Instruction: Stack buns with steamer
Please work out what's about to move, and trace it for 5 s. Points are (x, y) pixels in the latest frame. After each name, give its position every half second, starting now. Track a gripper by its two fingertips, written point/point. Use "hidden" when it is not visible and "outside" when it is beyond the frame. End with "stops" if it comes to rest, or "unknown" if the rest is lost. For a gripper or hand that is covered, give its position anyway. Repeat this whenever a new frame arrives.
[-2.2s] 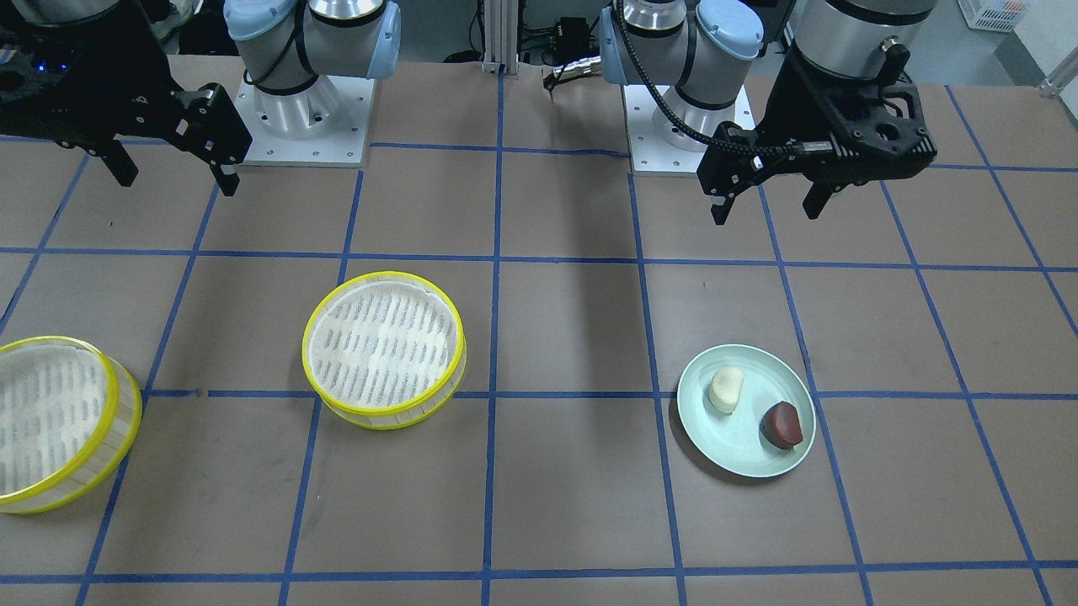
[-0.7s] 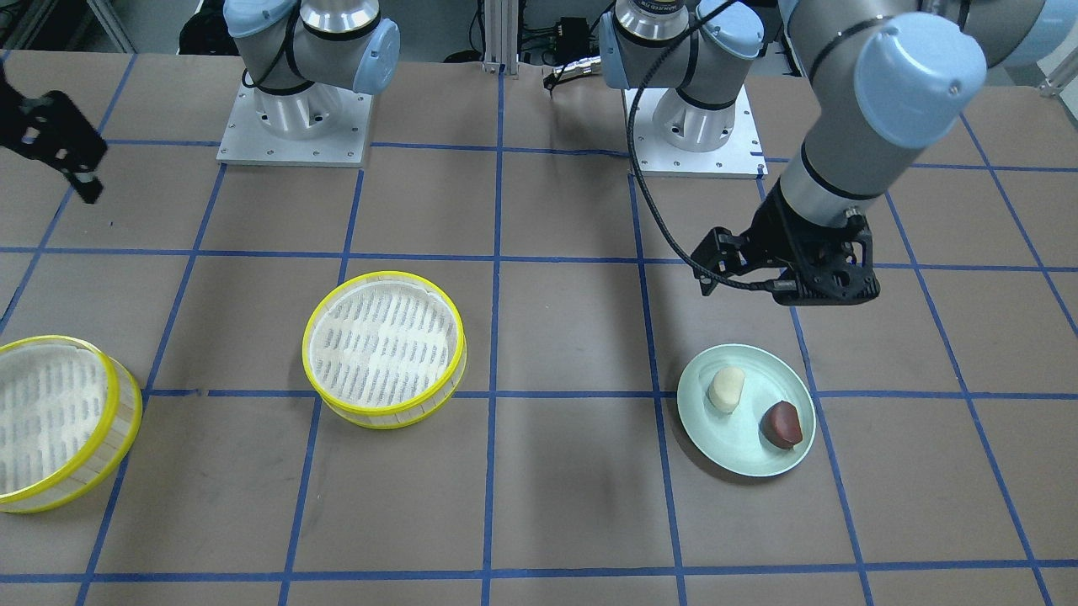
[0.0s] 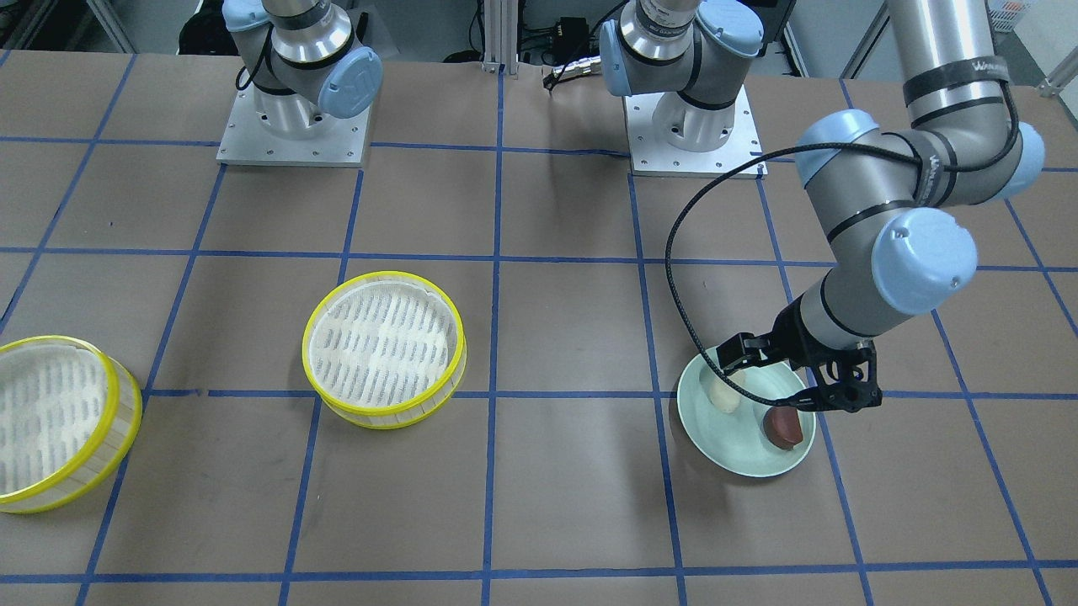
white bun: (726, 389) (726, 389) (726, 389) (726, 389) (683, 381) (566, 358) (477, 345) (430, 344) (390, 344) (387, 347) hidden
yellow-rimmed steamer tray: (52, 424) (52, 424) (52, 423) (57, 407) (64, 387) (75, 360) (95, 339) (130, 330) (164, 322) (200, 325) (251, 326)
robot's left gripper: (784, 364)/(724, 369) (760, 373)/(707, 377) (754, 381)/(706, 386) (736, 391)/(725, 392) (714, 390)/(707, 391) (588, 349)/(583, 350) (462, 332)/(457, 333) (415, 338)/(409, 339) (428, 330)/(381, 343) (435, 325)/(375, 343) (462, 333)/(398, 347)
robot's right gripper: outside outside outside outside outside outside outside (27, 323)/(21, 323) (79, 315)/(72, 315) (113, 313)/(106, 312) (138, 311)/(132, 310)

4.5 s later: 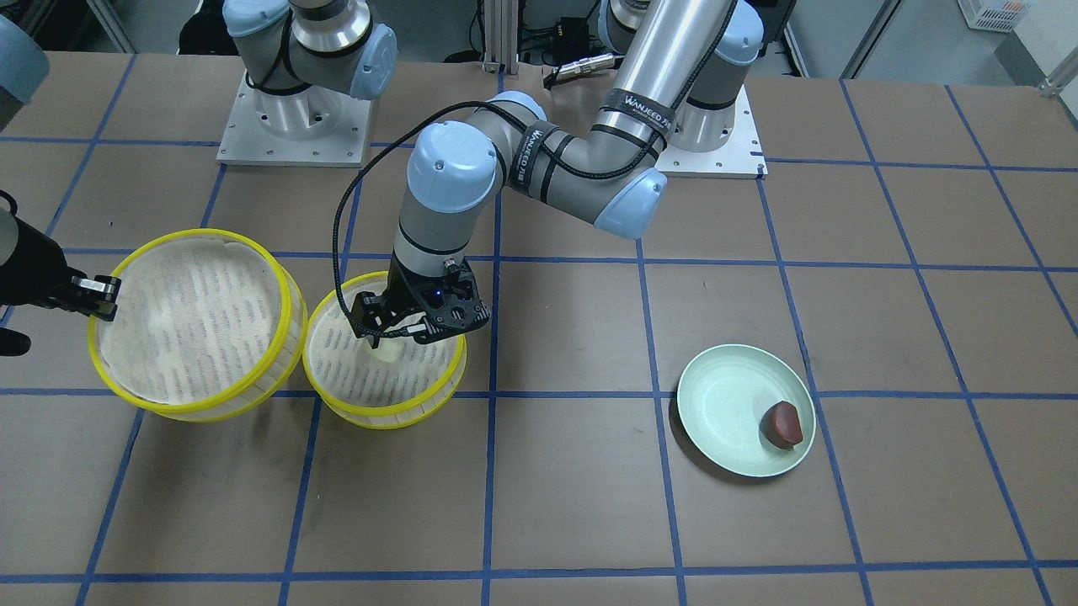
yellow-rimmed steamer tray: (197, 325) (248, 326) (300, 326) (333, 326) (362, 325) (371, 327) (375, 330) stops
robot's left gripper: (435, 325)/(375, 343) (456, 332)/(393, 346) (590, 335)/(522, 343) (768, 349)/(699, 351) (837, 384)/(772, 386) (829, 410)/(769, 412) (809, 415)/(753, 418) (797, 417)/(755, 420) (782, 420)/(776, 421) (785, 421)/(779, 422) (770, 409)/(764, 409)
robot's right gripper: (111, 313)/(105, 312) (136, 311)/(129, 310) (206, 308)/(200, 307) (278, 307)/(272, 305) (292, 304)/(286, 303) (296, 308)/(290, 307) (302, 311)/(296, 310) stops

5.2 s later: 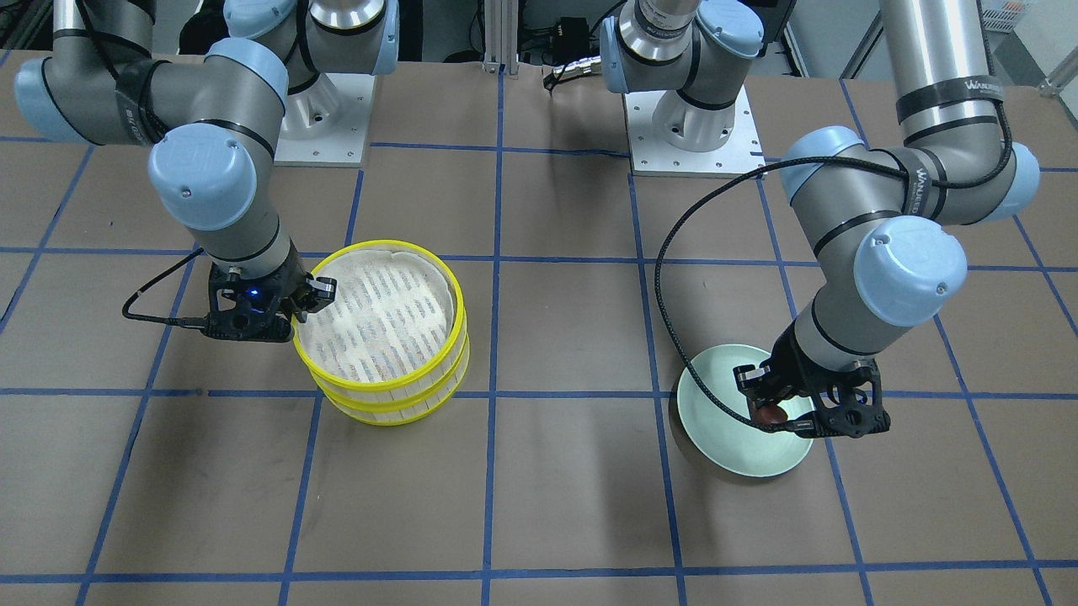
brown bun: (768, 409) (752, 395) (736, 380) (705, 364) (621, 342) (514, 320) (445, 315) (393, 318) (366, 320) hidden (409, 283)
robot's left gripper: (765, 401)/(759, 402) (749, 382)/(743, 382) (724, 362)/(718, 363) (719, 353)/(713, 354) (636, 331)/(630, 332) (504, 309)/(498, 310) (421, 305)/(415, 306) (405, 311)/(374, 314) (422, 307)/(353, 312) (440, 312)/(369, 314) (582, 306)/(505, 303)
robot's right gripper: (304, 315)/(298, 315) (303, 321)/(297, 321) (302, 318)/(296, 318) (308, 318)/(282, 316) (283, 274)/(200, 267) (252, 198)/(156, 188) (262, 191)/(172, 175) (270, 185)/(181, 170) stops

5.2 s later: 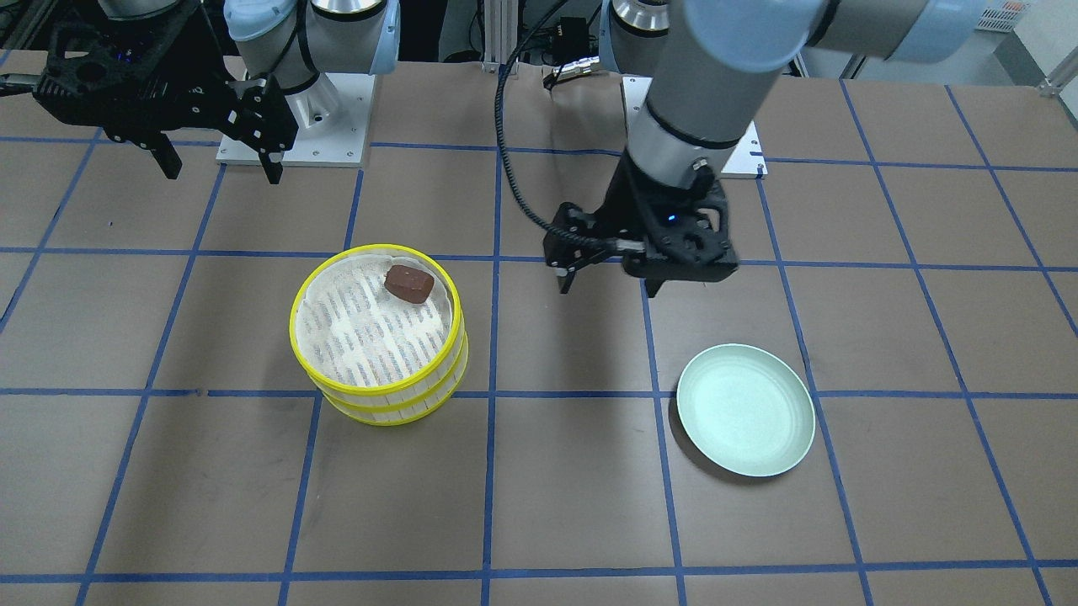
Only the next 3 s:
robot's left gripper: (651, 290)/(572, 287) (785, 208)/(700, 209) (786, 194)/(701, 194) (781, 203)/(697, 202) stops

